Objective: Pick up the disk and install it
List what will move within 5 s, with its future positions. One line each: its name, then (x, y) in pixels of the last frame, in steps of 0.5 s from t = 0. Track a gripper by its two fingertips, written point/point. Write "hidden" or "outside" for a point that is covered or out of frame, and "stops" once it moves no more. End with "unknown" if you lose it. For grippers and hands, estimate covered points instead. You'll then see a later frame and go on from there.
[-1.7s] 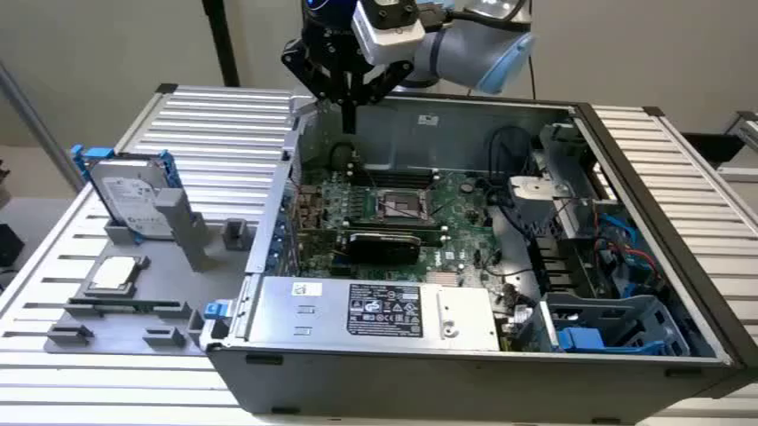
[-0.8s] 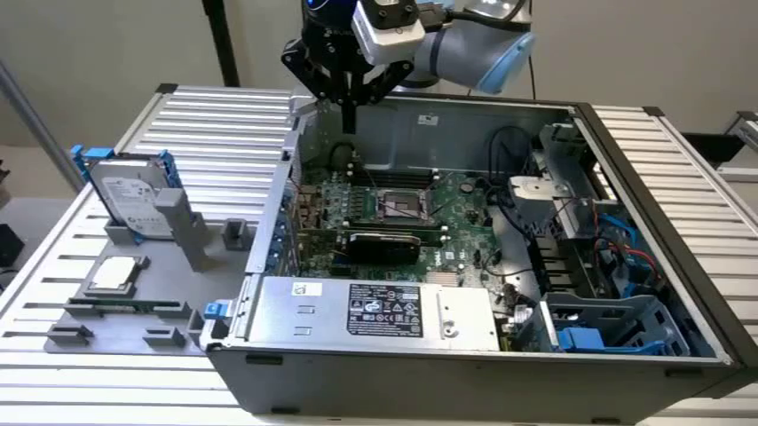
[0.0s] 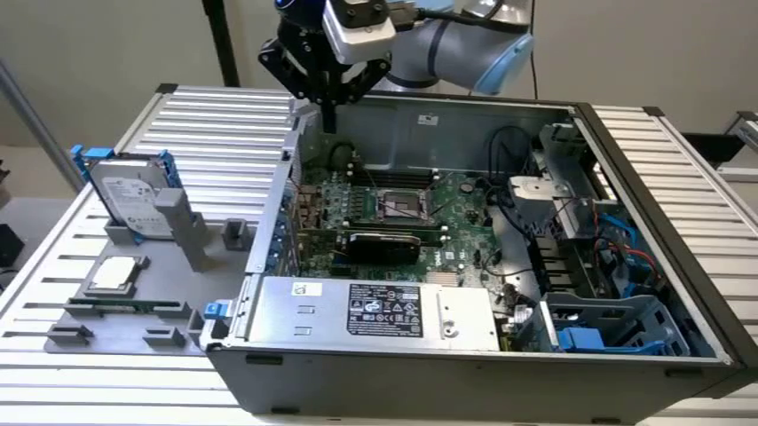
black robot gripper: (327, 133)/(334, 133) (305, 132)/(312, 132) (282, 131)/(289, 131) (260, 130)/(267, 130) (239, 130)/(246, 130) (218, 130)/(226, 130) (199, 131)/(206, 130) (180, 132)/(187, 131) (161, 133)/(169, 131) (143, 134)/(150, 131) (123, 136)/(130, 132)

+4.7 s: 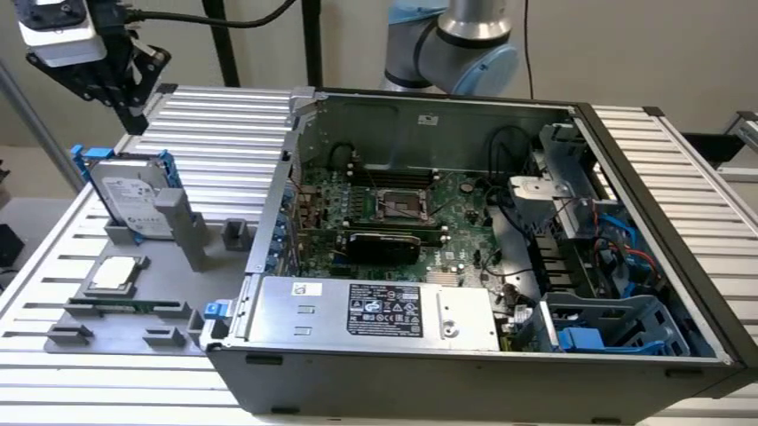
black robot gripper: (135, 135)/(142, 131) (116, 136)/(123, 133) (96, 137)/(103, 134) (80, 138)/(88, 135) stops

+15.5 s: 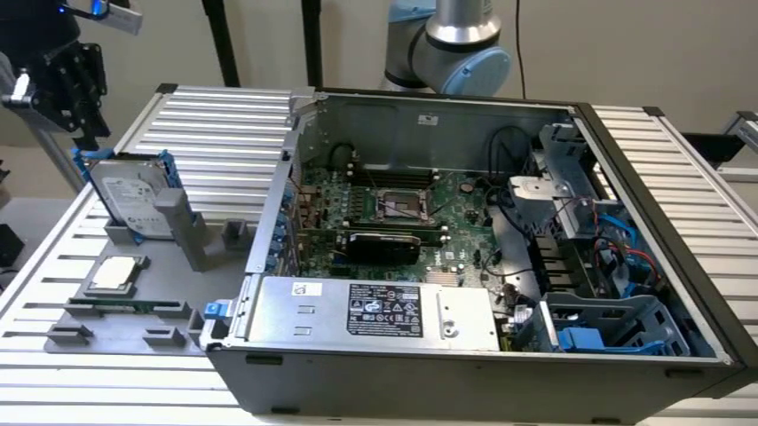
black robot gripper: (90, 150)/(104, 136) (87, 155)/(106, 133) (87, 161)/(109, 134) (90, 167)/(111, 141) (93, 174)/(114, 147) (96, 180)/(117, 154) (99, 186)/(119, 160) (102, 192)/(121, 167) (104, 196)/(123, 172) (106, 194)/(121, 175) (108, 193)/(119, 176)

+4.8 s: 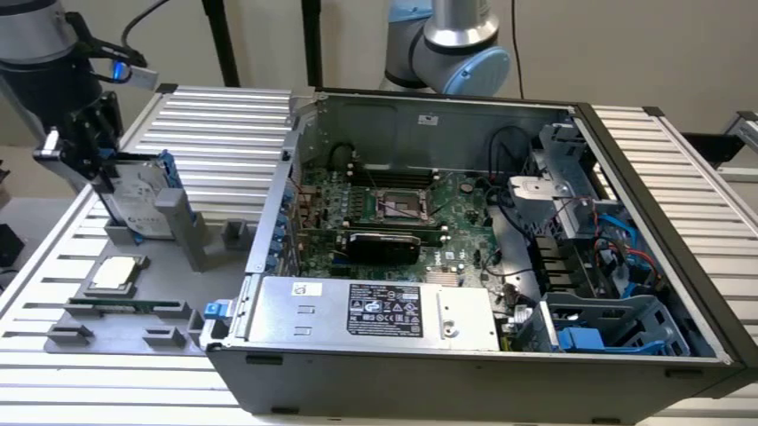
black robot gripper: (108, 193)/(120, 176) (108, 193)/(119, 177) (108, 192)/(119, 177) (109, 192)/(119, 177) (109, 192)/(118, 178) (108, 192)/(118, 178) (108, 193)/(118, 179) (108, 193)/(118, 179) (107, 192)/(118, 177) (105, 188)/(115, 174) (99, 180)/(110, 166)

